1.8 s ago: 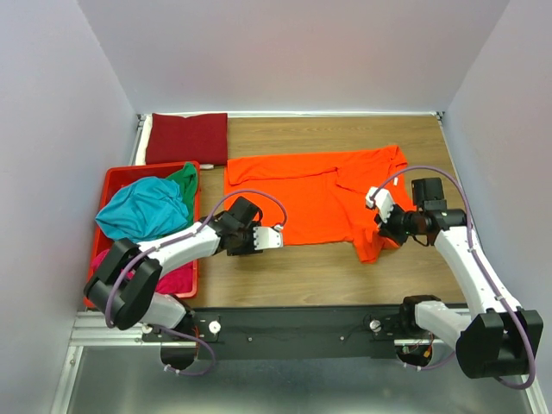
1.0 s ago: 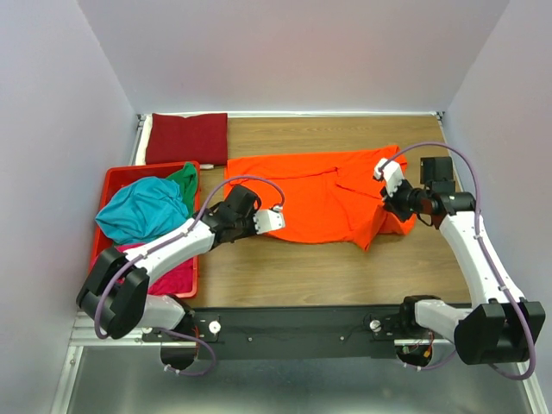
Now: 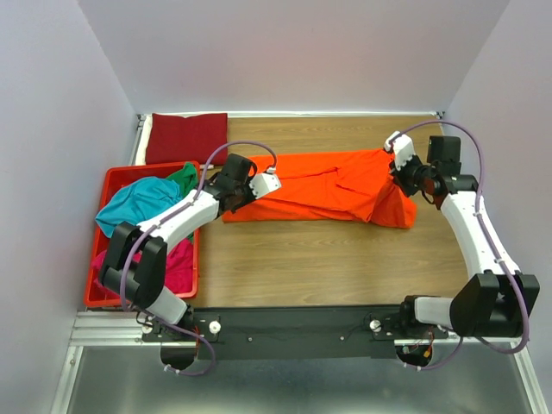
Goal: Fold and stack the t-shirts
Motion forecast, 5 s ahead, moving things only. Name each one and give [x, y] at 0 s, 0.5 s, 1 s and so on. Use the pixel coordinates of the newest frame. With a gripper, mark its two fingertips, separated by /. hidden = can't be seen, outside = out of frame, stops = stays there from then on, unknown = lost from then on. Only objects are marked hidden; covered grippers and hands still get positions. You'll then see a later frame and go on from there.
robot's left gripper: [238, 197]/[238, 197] [238, 191]/[238, 191] [241, 183]/[241, 183] [241, 184]/[241, 184] [240, 183]/[240, 183] [236, 178]/[238, 181] [233, 157]/[239, 163] [244, 197]/[249, 203] [245, 205]/[250, 210] stops
robot's right gripper: [394, 180]/[394, 180] [391, 168]/[391, 168] [390, 161]/[390, 161] [388, 159]/[388, 159] [384, 149]/[384, 149] [378, 150]/[383, 147] [396, 178]/[407, 173] [393, 211]/[402, 208] [397, 209]/[406, 206] [401, 205]/[401, 205] [408, 183]/[408, 183]

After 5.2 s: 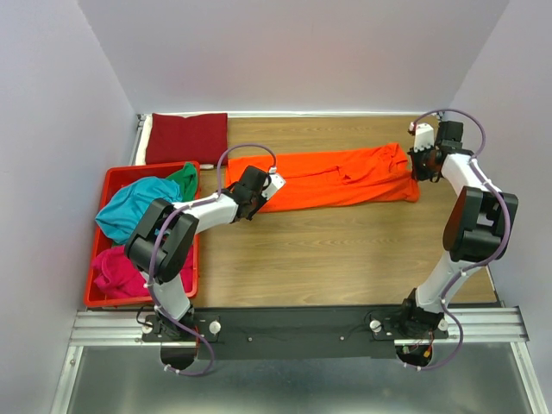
robot's left gripper: [245, 204]/[250, 208] [245, 203]/[250, 208] [236, 181]/[247, 190] [225, 171]/[238, 180] [225, 171]/[239, 180] [225, 172]/[239, 181] [225, 172]/[239, 181] [226, 173]/[239, 182] [198, 160]/[221, 167] [154, 162]/[185, 159] [162, 161]/[192, 160]
robot's right gripper: [413, 176]/[413, 176] [407, 182]/[417, 180] [370, 168]/[380, 161] [340, 167]/[349, 160] [343, 179]/[351, 174] [350, 174]/[350, 174] [346, 156]/[346, 156] [333, 162]/[337, 160] [308, 198]/[312, 174] [264, 222]/[263, 201] [266, 207]/[266, 207]

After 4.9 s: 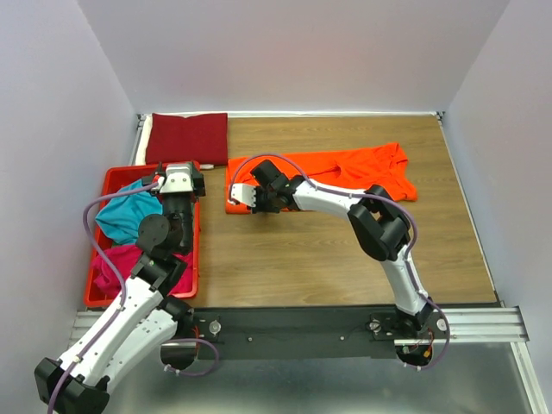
orange t-shirt: [319, 179] [320, 213] [318, 221] [318, 221] [318, 221] [310, 217] [300, 212] [291, 206] stops
robot's left gripper: [162, 161]/[192, 160] [181, 156]/[210, 160] [275, 134]/[293, 148] [325, 175]/[335, 183] [332, 171]/[341, 177] [334, 176]/[340, 180] [317, 167]/[319, 167] [272, 157]/[278, 156] [205, 110]/[237, 117] [166, 168]/[202, 174] [171, 167]/[206, 173]
robot's right gripper: [265, 208]/[265, 205] [296, 261]/[295, 259] [354, 230]/[362, 210] [392, 212]/[408, 208] [391, 211]/[406, 207] [391, 210]/[406, 206] [393, 210]/[408, 206] [392, 209]/[407, 205] [342, 211]/[350, 206] [333, 177]/[344, 181] [336, 172]/[336, 172]

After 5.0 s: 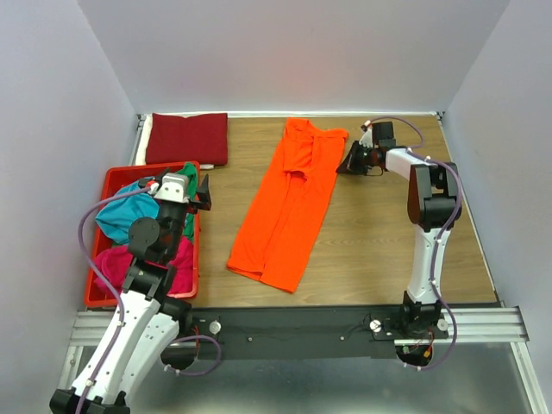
orange t-shirt: [290, 206] [319, 196] [320, 196] [320, 196] [321, 196] [325, 195] [329, 195] [330, 195] [331, 194] [332, 191] [335, 183]
robot's left gripper: [171, 167]/[206, 173] [199, 166]/[228, 181] [232, 180]/[254, 202] [254, 206]/[262, 234] [266, 242]/[261, 266] [265, 242]/[259, 265] [280, 242]/[272, 263] [291, 253]/[281, 271] [287, 263]/[286, 264] [294, 253]/[294, 253] [292, 214]/[292, 214]
robot's right gripper: [336, 172]/[336, 172] [368, 164]/[372, 166] [357, 205]/[366, 195] [307, 269]/[304, 245] [307, 278]/[307, 256] [315, 267]/[315, 264] [326, 271]/[326, 270] [329, 270]/[329, 270] [330, 266]/[330, 266] [332, 258]/[332, 258] [341, 228]/[341, 228]

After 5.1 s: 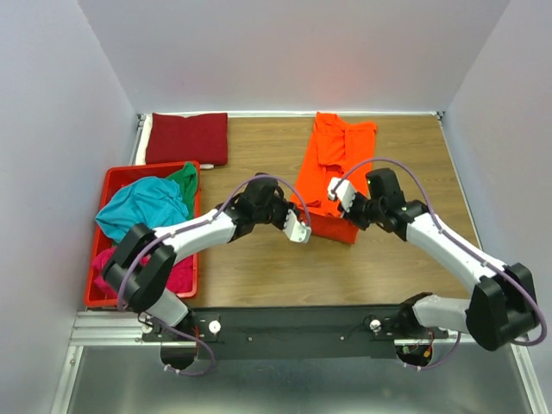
orange t-shirt: [336, 180] [335, 175] [335, 171] [335, 169] [335, 169] [335, 169] [335, 169] [336, 168] [336, 169] [336, 173] [330, 189]
robot's left gripper: [295, 205]/[295, 205] [307, 173]/[307, 173] [309, 162]/[309, 162] [311, 150]/[311, 158] [289, 124]/[295, 141] [295, 186]/[292, 199] [304, 189]/[299, 200] [301, 199]/[294, 210] [303, 196]/[297, 205] [298, 203]/[298, 203] [297, 239]/[297, 239]
robot's right gripper: [344, 216]/[344, 216] [349, 188]/[349, 188] [349, 176]/[349, 176] [351, 171]/[352, 170] [361, 172]/[377, 159] [340, 224]/[344, 201] [342, 222]/[349, 204] [347, 214]/[348, 210] [346, 213]/[346, 212] [345, 215]/[345, 215] [352, 237]/[352, 237]

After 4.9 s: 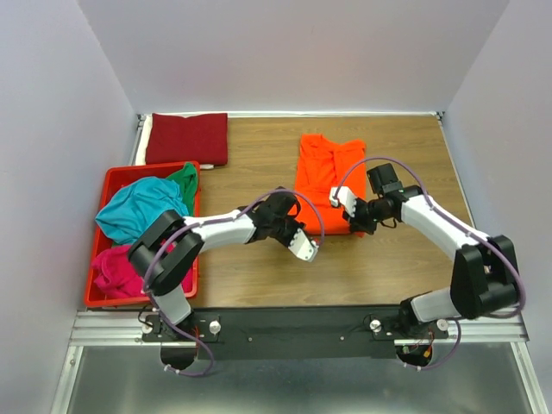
orange t-shirt: [329, 186] [331, 199] [334, 189] [332, 184] [333, 186] [333, 199] [333, 203] [327, 193] [330, 180] stops
robot's left gripper: [296, 230]/[296, 230] [303, 233]/[303, 233] [310, 174]/[310, 174] [307, 156]/[307, 156] [303, 166]/[303, 166] [312, 226]/[312, 226] [310, 217]/[310, 217] [302, 166]/[302, 166] [305, 157]/[305, 157] [273, 109]/[294, 124] [282, 142]/[301, 151]
robot's right gripper: [350, 230]/[350, 230] [359, 229]/[359, 229] [363, 178]/[363, 178] [361, 158]/[361, 158] [360, 166]/[360, 166] [369, 208]/[369, 208] [369, 207]/[369, 207] [355, 167]/[355, 167] [354, 157]/[354, 157] [366, 147]/[384, 142] [350, 186]/[363, 177]

